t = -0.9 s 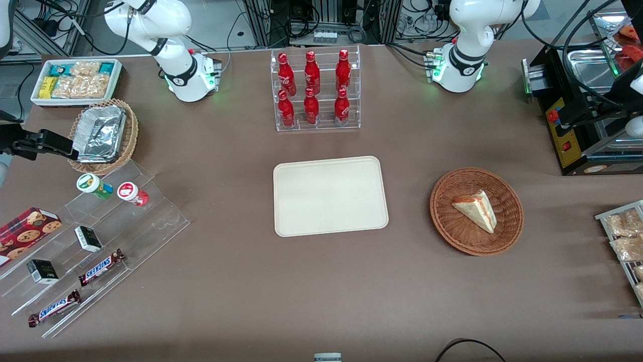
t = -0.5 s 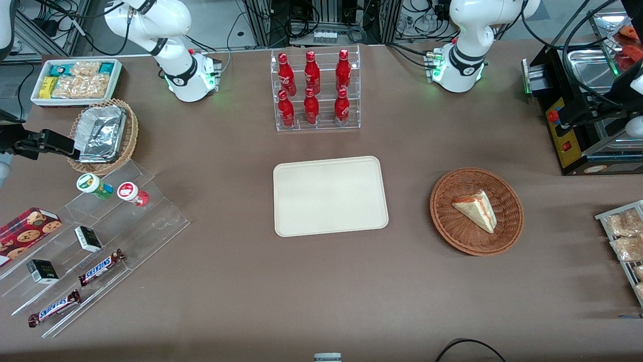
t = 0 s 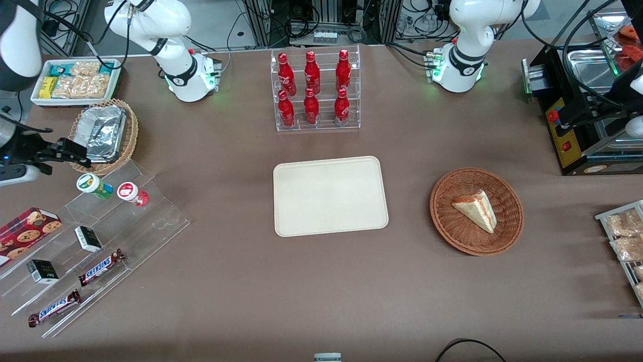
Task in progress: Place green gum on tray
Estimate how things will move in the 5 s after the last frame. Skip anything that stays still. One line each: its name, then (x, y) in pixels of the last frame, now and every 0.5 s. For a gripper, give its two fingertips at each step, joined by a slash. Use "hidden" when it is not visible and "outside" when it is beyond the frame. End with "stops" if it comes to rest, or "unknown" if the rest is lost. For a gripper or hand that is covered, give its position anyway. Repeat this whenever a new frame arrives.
green gum canister with white lid: (94, 186) (94, 186) (94, 186) (94, 186) (94, 186) (94, 186) (92, 184) (96, 180) (145, 174) (193, 168) hidden
gripper: (54, 171)/(89, 165) (63, 184)/(95, 169) (66, 190)/(96, 173) (70, 194)/(98, 176) (73, 195)/(101, 178) (78, 195)/(102, 180) (83, 193)/(100, 183) (77, 186)/(95, 175) (106, 176)/(126, 164) (174, 168)/(195, 161) (251, 174)/(271, 171)

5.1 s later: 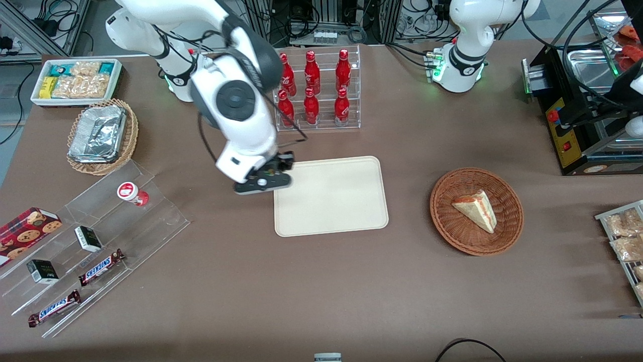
gripper: (261, 177)/(281, 173) (306, 183)/(324, 182) (317, 185)/(334, 184) (320, 185)/(336, 184) (322, 184)/(338, 182) (322, 185)/(338, 184) (317, 187)/(342, 185) (292, 184)/(321, 183) (210, 155)/(246, 152) (122, 137)/(161, 133) (73, 130)/(113, 126)

